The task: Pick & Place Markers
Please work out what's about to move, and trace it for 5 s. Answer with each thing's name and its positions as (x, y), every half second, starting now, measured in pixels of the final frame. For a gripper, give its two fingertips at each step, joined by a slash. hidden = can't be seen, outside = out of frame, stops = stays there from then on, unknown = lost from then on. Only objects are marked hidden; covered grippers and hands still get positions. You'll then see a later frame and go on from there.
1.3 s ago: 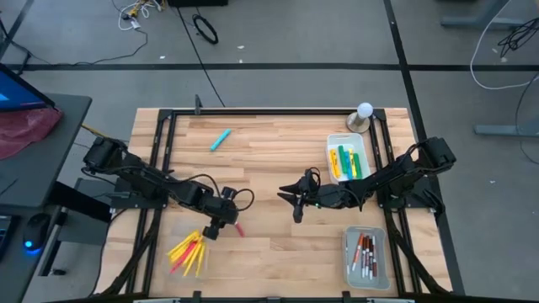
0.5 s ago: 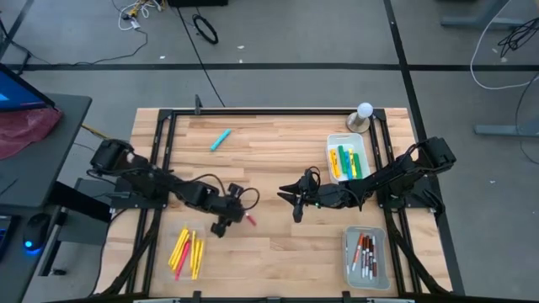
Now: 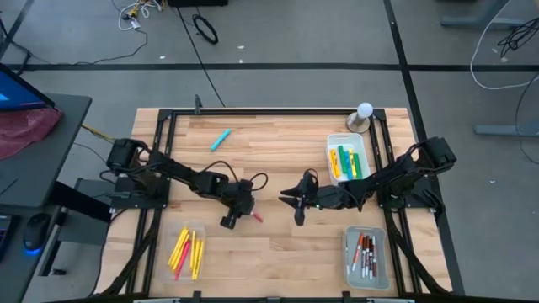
white marker with red cap: (250, 212) (262, 208) (273, 205) (287, 204) (309, 211) (332, 219) hidden hidden hidden hidden (349, 249)
robot's left gripper: (248, 207)/(245, 212) (270, 205)/(270, 207) (285, 201)/(285, 203) (285, 201)/(285, 203) (285, 201)/(285, 204) (285, 201)/(285, 212) stops
robot's right gripper: (279, 197)/(280, 192) (297, 210)/(298, 206) (293, 210)/(294, 204) (293, 205)/(294, 193) (288, 202)/(288, 198) (304, 210)/(304, 209) (351, 229)/(351, 229) (355, 245)/(356, 245) (349, 240)/(352, 240) (352, 241)/(358, 239) (343, 240)/(347, 235)

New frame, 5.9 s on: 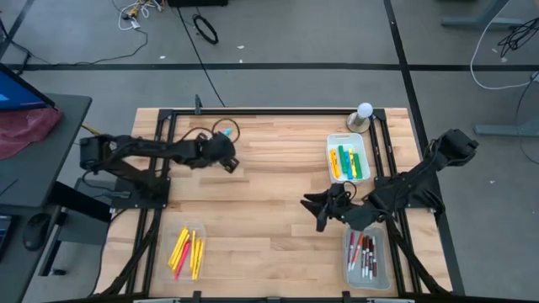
teal highlighter: (221, 140) (221, 140) (224, 141) (246, 177) (253, 191) (259, 206) (283, 200) (319, 179) hidden hidden hidden
robot's left gripper: (222, 147)/(229, 153) (208, 147)/(218, 153) (214, 148)/(217, 150) (235, 179)/(236, 181) (251, 205)/(251, 209) (251, 210)/(251, 213) (251, 209)/(251, 213) (252, 198)/(253, 210) stops
robot's right gripper: (301, 201)/(304, 196) (301, 201)/(304, 196) (301, 201)/(304, 196) (300, 208)/(302, 201) (287, 211)/(289, 197) (272, 222)/(272, 209) (270, 216)/(270, 212) (304, 199)/(305, 196) (351, 160)/(354, 158) (343, 155)/(346, 153) (338, 166)/(348, 160)

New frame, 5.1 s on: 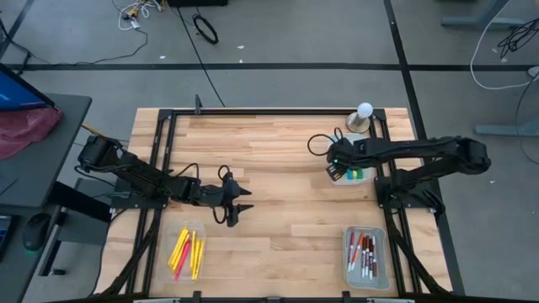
robot's left gripper: (251, 194)/(253, 206) (251, 194)/(253, 206) (251, 192)/(253, 204) (250, 189)/(254, 200) (250, 189)/(254, 200) (250, 189)/(254, 200) (252, 188)/(255, 197) (234, 175)/(234, 175) (226, 180)/(226, 180) (216, 186)/(216, 186) (209, 179)/(209, 179)
robot's right gripper: (338, 165)/(347, 159) (317, 177)/(320, 167) (328, 182)/(327, 175) (337, 185)/(335, 182) stops

